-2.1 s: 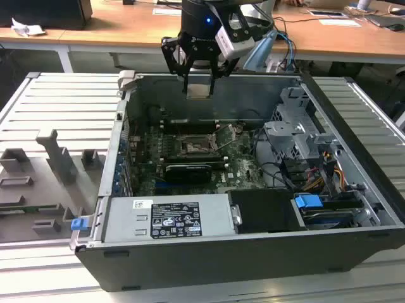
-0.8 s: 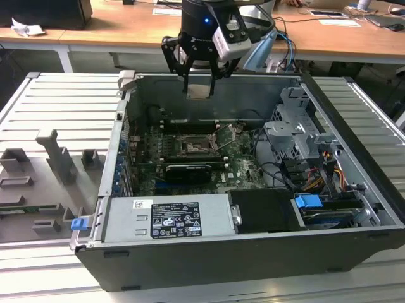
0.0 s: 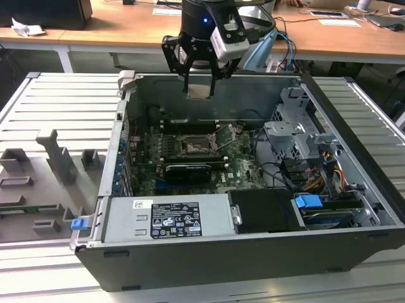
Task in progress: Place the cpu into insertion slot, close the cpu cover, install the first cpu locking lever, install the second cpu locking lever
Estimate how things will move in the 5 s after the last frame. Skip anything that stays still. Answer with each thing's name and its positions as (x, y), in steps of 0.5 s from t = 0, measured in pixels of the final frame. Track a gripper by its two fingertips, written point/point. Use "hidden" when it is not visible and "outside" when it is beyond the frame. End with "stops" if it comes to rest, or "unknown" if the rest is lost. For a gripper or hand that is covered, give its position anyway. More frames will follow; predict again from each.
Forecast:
silver square CPU: (199, 92) (199, 92) (199, 92) (199, 92) (199, 92) (199, 93) (199, 94) (200, 96) (200, 98) (200, 100) (200, 103)
gripper: (209, 96)/(188, 93) (210, 96)/(188, 93) (210, 96)/(188, 93) (210, 96)/(189, 93) (210, 97)/(189, 93) (210, 97)/(190, 93) (211, 98)/(190, 94) (211, 100)/(191, 95) (211, 104)/(191, 97) (211, 106)/(192, 99) (211, 108)/(193, 100)

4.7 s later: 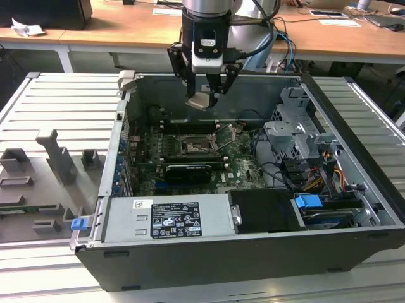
silver square CPU: (200, 101) (201, 104) (201, 107) (201, 112) (201, 117) (201, 119) (201, 121) (201, 123) (201, 125) stops
gripper: (211, 107)/(193, 100) (211, 110)/(194, 102) (211, 114)/(195, 104) (211, 119)/(197, 109) (210, 125)/(198, 113) (209, 128)/(199, 116) (209, 130)/(200, 118) (209, 130)/(200, 118) (208, 134)/(201, 121) stops

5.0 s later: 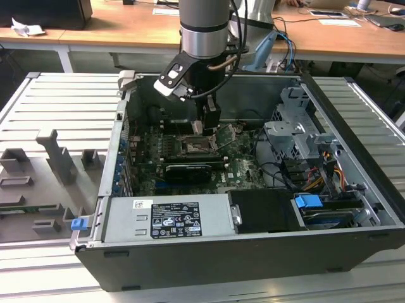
silver square CPU: (202, 127) (202, 129) (202, 131) (201, 133) (201, 134) (199, 136) (199, 137) (198, 138) stops
gripper: (207, 136)/(203, 123) (207, 137)/(202, 124) (206, 140)/(202, 127) (205, 142)/(202, 129) (204, 143)/(201, 130) (202, 144)/(199, 131) (201, 146)/(198, 133) (200, 147)/(198, 134) stops

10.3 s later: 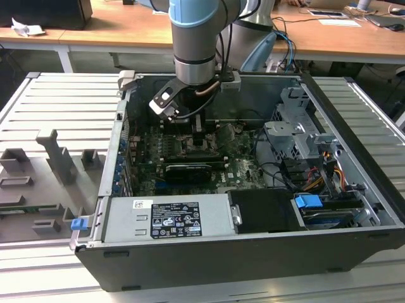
gripper: (198, 147)/(198, 140) (198, 143)/(198, 143) (198, 143)/(198, 142) (198, 142)/(198, 142) (199, 140)/(199, 140) (199, 139)/(199, 139) (199, 138)/(199, 138) (199, 134)/(199, 134) (203, 134)/(203, 134) (206, 133)/(206, 133) (207, 130)/(207, 130)

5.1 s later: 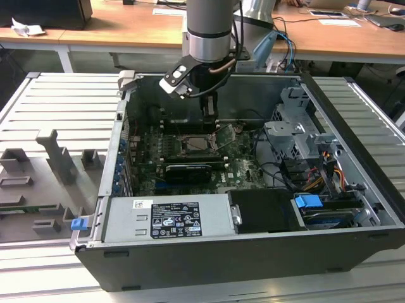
gripper: (208, 130)/(208, 130) (212, 130)/(212, 130) (215, 130)/(215, 130) (220, 130)/(220, 130) (223, 130)/(223, 130) (229, 130)/(229, 130) (235, 130)/(234, 130) (239, 130)/(239, 130) (241, 131)/(241, 131) stops

